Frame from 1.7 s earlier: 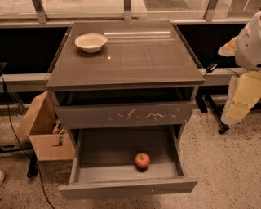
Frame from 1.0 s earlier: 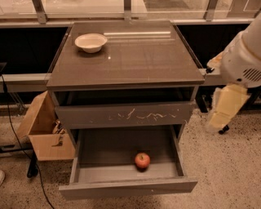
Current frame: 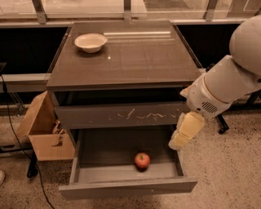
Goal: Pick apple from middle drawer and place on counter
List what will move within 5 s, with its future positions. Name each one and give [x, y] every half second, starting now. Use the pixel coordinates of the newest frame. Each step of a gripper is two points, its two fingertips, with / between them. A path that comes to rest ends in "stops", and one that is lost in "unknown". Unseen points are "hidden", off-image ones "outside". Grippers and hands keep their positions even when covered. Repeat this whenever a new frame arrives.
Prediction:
robot gripper with yellow fingers: [172, 147]/[181, 93] [168, 154]/[178, 101] [157, 165]/[168, 117] [146, 175]/[159, 131] [142, 177]/[153, 136] [138, 172]/[151, 135] [135, 168]/[148, 134] [135, 168]/[148, 138] [137, 169]/[149, 141] [138, 170]/[148, 145] [138, 170]/[148, 149]

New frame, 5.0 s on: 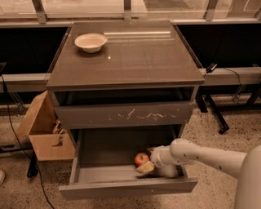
red apple: [142, 160] [141, 160] [144, 158] [148, 158] [149, 152] [155, 135] [158, 123] [160, 106] [164, 75] [166, 66] [168, 56]
robot gripper with yellow fingers: [138, 170]/[148, 149] [138, 168]/[145, 151] [142, 167]/[148, 149] [146, 168]/[150, 149] [147, 163]/[151, 143] [152, 147]/[157, 124] [155, 135]/[159, 111] [157, 118]/[161, 93] [159, 88]/[166, 63] [160, 77]/[168, 55] [162, 67]/[170, 48]

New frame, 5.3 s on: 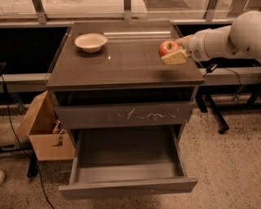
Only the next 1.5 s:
red apple: [169, 50] [170, 53] [172, 54] [174, 54]
robot gripper with yellow fingers: [163, 60]/[171, 42] [164, 62]/[172, 47] [165, 62]/[174, 49] [167, 63]/[176, 49]

